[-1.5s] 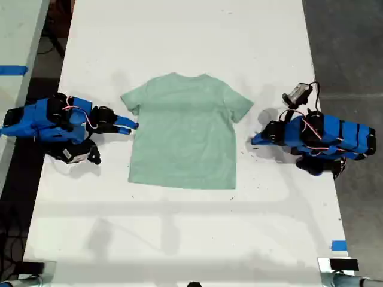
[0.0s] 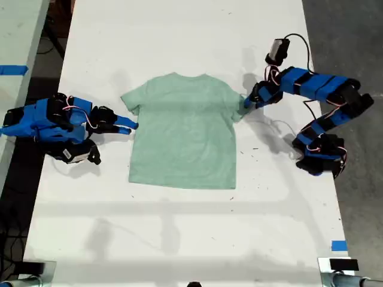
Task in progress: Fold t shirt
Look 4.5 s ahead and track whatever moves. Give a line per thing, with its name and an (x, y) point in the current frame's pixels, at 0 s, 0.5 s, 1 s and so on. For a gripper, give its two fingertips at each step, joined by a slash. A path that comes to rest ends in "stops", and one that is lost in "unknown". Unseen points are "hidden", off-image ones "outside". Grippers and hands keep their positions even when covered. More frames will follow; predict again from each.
robot's right gripper: (255, 102)/(263, 104) (252, 93)/(254, 93) (254, 104)/(263, 106) (241, 93)/(242, 93) (198, 108)/(199, 108) (204, 107)/(212, 107) (257, 121)/(258, 122) (257, 135)/(258, 136) stops

